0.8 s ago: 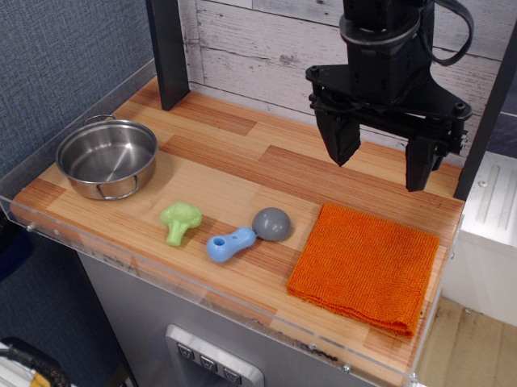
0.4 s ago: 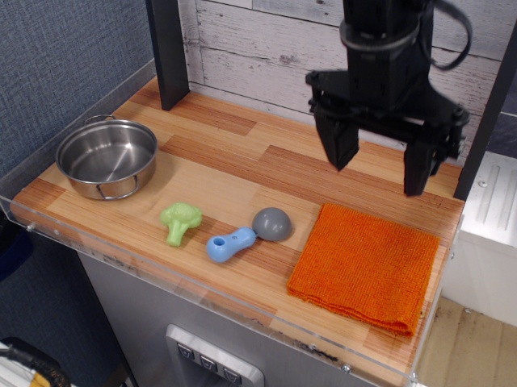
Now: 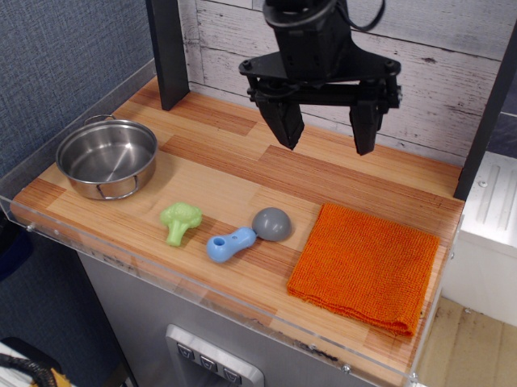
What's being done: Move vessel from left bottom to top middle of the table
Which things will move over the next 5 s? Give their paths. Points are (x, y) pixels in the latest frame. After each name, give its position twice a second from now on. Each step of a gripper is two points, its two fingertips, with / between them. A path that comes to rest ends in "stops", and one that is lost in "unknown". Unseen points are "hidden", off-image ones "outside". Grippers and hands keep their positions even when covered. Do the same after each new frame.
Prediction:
steel pot: (107, 158) (107, 158) (107, 158) (103, 157) (95, 157) (86, 156) (71, 170) (85, 164) (133, 127) (212, 110) (290, 127)
black robot gripper: (291, 149)/(364, 154) (219, 138)/(288, 140) (148, 128)/(212, 126) (116, 134)/(173, 134) (111, 151)/(158, 155) (105, 168)/(144, 176) (111, 173)/(130, 179) (120, 158)/(139, 165) (169, 124)/(186, 132) (247, 114)/(263, 122) (325, 137)/(340, 145)

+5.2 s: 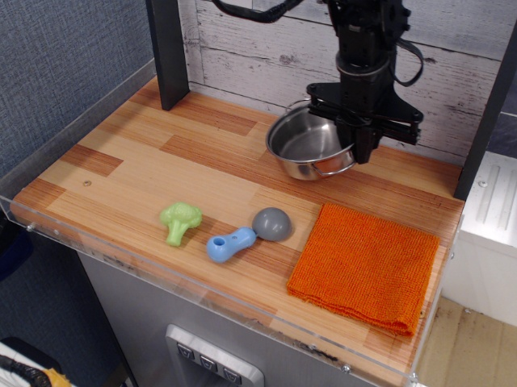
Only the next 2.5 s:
steel pot: (312, 143) (310, 151) (308, 160) (308, 164) stops
black robot gripper: (347, 155)/(362, 163) (342, 167)/(361, 176) (336, 179)/(361, 188) (325, 170)/(360, 181) (309, 148)/(359, 160) (297, 130)/(358, 143)

